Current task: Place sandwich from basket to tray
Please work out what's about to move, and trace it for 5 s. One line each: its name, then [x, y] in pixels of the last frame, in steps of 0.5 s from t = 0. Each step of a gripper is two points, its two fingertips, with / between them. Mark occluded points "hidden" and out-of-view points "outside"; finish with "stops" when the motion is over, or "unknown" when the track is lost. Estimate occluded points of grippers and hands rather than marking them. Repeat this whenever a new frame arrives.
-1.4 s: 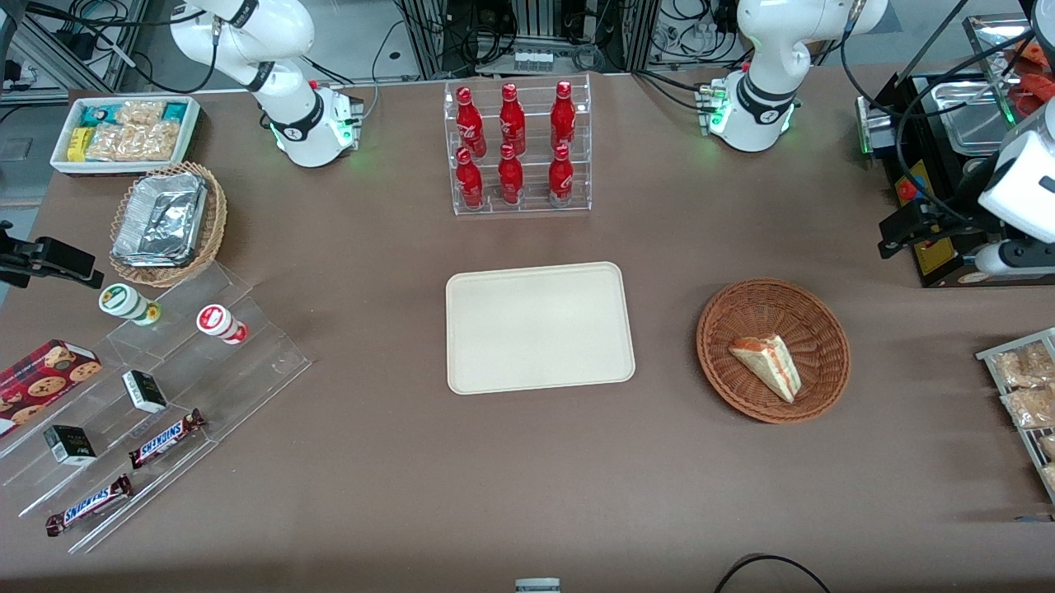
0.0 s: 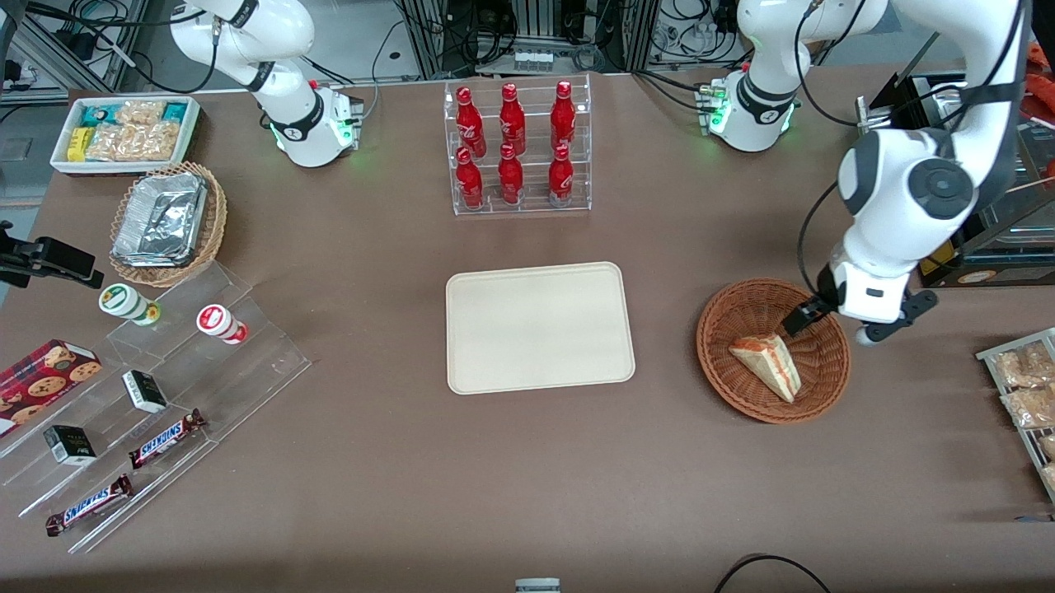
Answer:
triangular sandwich: [768, 364] [768, 364] [770, 364] [775, 365] [780, 366] [675, 351] [593, 345] [534, 343] stops
gripper: [792, 332]/[830, 307] [764, 346]/[797, 319] [757, 356]/[787, 331] [771, 362]/[782, 352] [783, 355]/[788, 350] [675, 328]/[682, 325] [567, 321]/[574, 320] [530, 325]/[536, 324] [521, 326]/[543, 323] [560, 324]/[611, 308] [723, 294]/[785, 276]

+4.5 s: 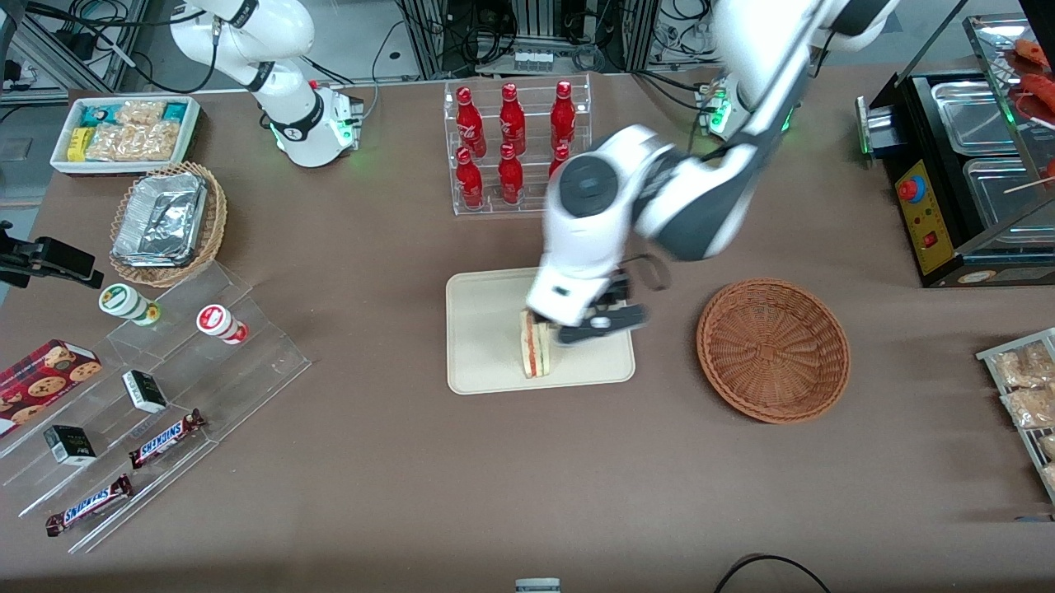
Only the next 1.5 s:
gripper: [552, 324]/[603, 309] [714, 297]/[775, 279] [832, 236]/[900, 229] [874, 237]/[943, 235]

